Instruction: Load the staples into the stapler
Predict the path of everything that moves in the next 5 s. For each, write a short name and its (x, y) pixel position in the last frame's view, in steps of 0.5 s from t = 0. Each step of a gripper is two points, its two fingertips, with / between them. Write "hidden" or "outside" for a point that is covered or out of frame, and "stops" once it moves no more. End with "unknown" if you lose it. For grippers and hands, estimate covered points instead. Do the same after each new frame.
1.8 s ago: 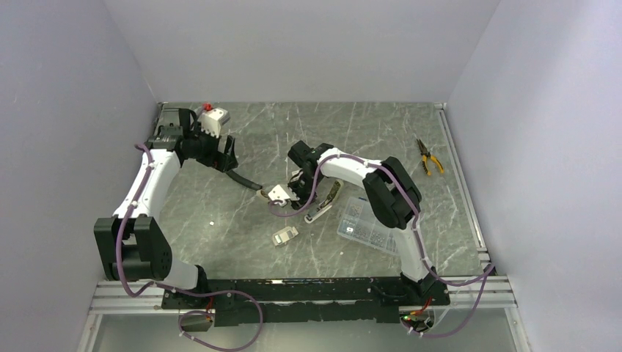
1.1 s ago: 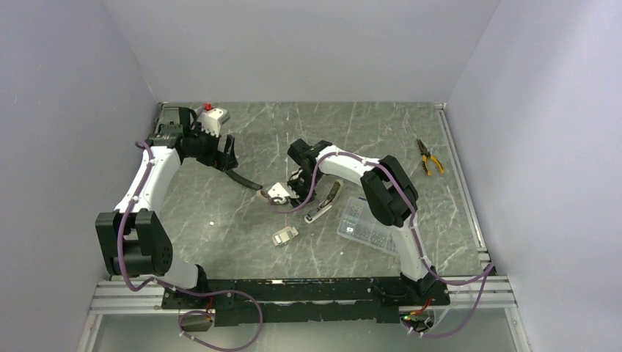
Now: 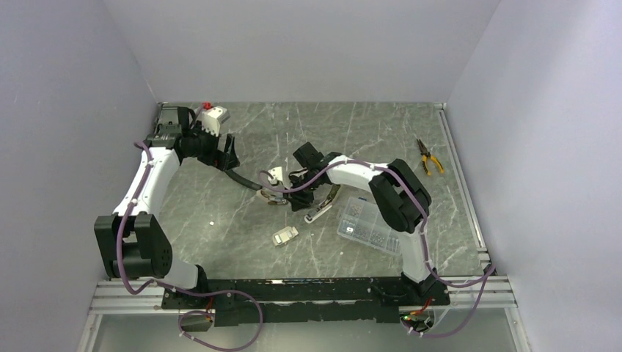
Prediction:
robot's left gripper: (220, 153)/(239, 163) (220, 153)/(240, 163) (221, 153)/(240, 163) (221, 153)/(240, 163) (227, 155)/(245, 164) (266, 165)/(277, 167) (290, 171)/(295, 166) (298, 176)/(302, 171) stops
robot's right gripper: (293, 211)/(292, 205) (290, 209)/(290, 204) (292, 209)/(293, 205) (292, 208)/(292, 205) (294, 210)/(294, 208) (298, 188)/(298, 187) (304, 177)/(304, 176) stops

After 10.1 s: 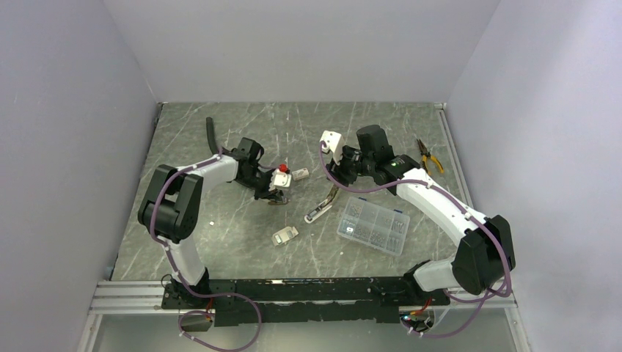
robot's left gripper: (283, 197)/(282, 199) (282, 197)/(282, 199) (281, 197)/(281, 199) (279, 197)/(279, 199) (279, 197)/(278, 199) (279, 196)/(278, 199) (279, 194)/(278, 200) (279, 193)/(278, 200) (279, 193)/(277, 201) (273, 197)/(272, 205) (273, 196)/(272, 205)

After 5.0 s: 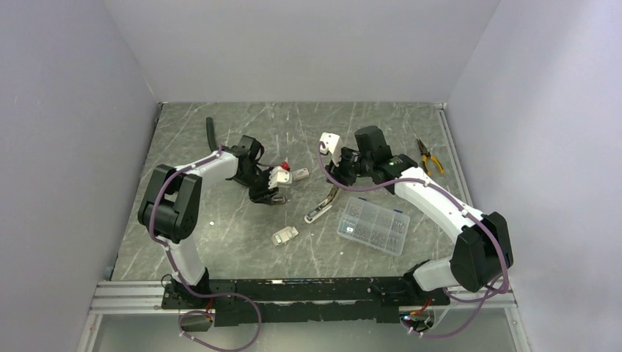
small beige stapler: (272, 198) (272, 198) (272, 198) (272, 198) (272, 199) (272, 199) (275, 192) (279, 182) (282, 179) (284, 177) (286, 175)
robot's left gripper: (273, 195)/(273, 204) (273, 184)/(274, 194) (256, 174)/(264, 184) (257, 194)/(266, 197) (259, 196)/(266, 197) (262, 196)/(266, 197) (262, 187)/(266, 191) (266, 179)/(268, 185) (274, 182)/(275, 188) (269, 181)/(271, 186) (274, 179)/(277, 184)
robot's right gripper: (327, 180)/(332, 168) (329, 178)/(334, 167) (329, 179)/(334, 167) (330, 178)/(335, 167) (331, 178)/(336, 167) (331, 178)/(336, 167) (334, 176)/(339, 165) (345, 168)/(351, 158) (351, 165)/(357, 155) (325, 172)/(330, 163) (297, 189)/(300, 180)

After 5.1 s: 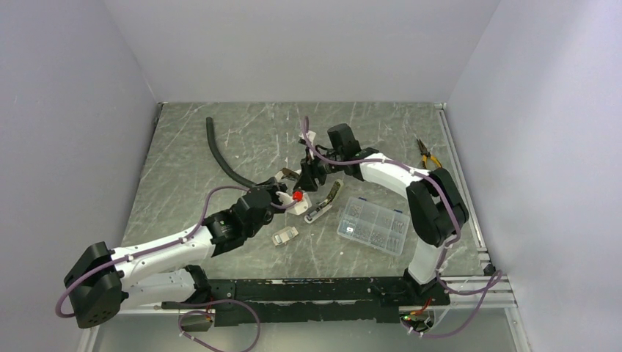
small beige stapler: (287, 175) (286, 178) (284, 184) (280, 198) (282, 184) (299, 176) (299, 176) (298, 175) hidden hidden hidden
robot's left gripper: (275, 179)/(277, 184) (276, 183)/(279, 188) (278, 192)/(279, 197) (277, 201)/(277, 205) (279, 179)/(281, 184) (292, 180)/(294, 185) (293, 179)/(295, 185) (290, 179)/(292, 184) (266, 176)/(277, 202) (250, 182)/(263, 206) (244, 180)/(260, 203)
robot's right gripper: (294, 189)/(297, 181) (294, 185)/(298, 179) (294, 186)/(297, 181) (294, 183)/(298, 175) (302, 186)/(306, 174) (306, 182)/(307, 172) (303, 189)/(303, 180) (301, 185)/(302, 181) (306, 162)/(309, 156) (315, 158)/(318, 152) (329, 171)/(333, 162)

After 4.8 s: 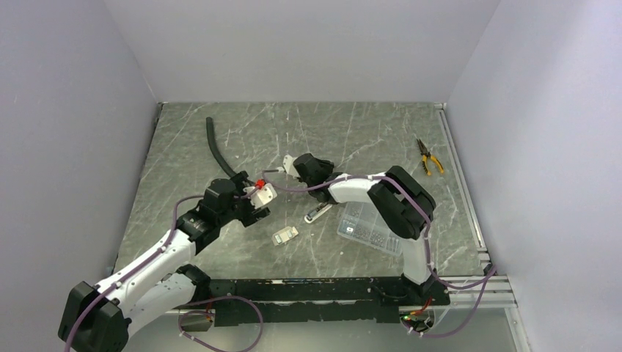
small beige stapler: hidden hidden (325, 168) (325, 168) (324, 167) (317, 158) (307, 147) (300, 154) (298, 155) (296, 158) (294, 169)
robot's left gripper: (245, 182)/(259, 206) (244, 179)/(259, 202) (250, 177)/(264, 201) (254, 178)/(267, 202) (255, 176)/(268, 200) (261, 163)/(276, 182) (278, 142)/(289, 147) (293, 152)/(300, 151) (303, 157)/(306, 155) (305, 159)/(306, 158) (288, 168)/(291, 174)
robot's right gripper: (325, 169)/(327, 161) (325, 173)/(332, 160) (332, 158)/(342, 145) (328, 174)/(333, 163) (326, 168)/(327, 165) (326, 160)/(328, 155) (310, 151)/(312, 145) (307, 156)/(309, 150) (307, 157)/(309, 152) (307, 162)/(310, 153) (320, 159)/(327, 143)

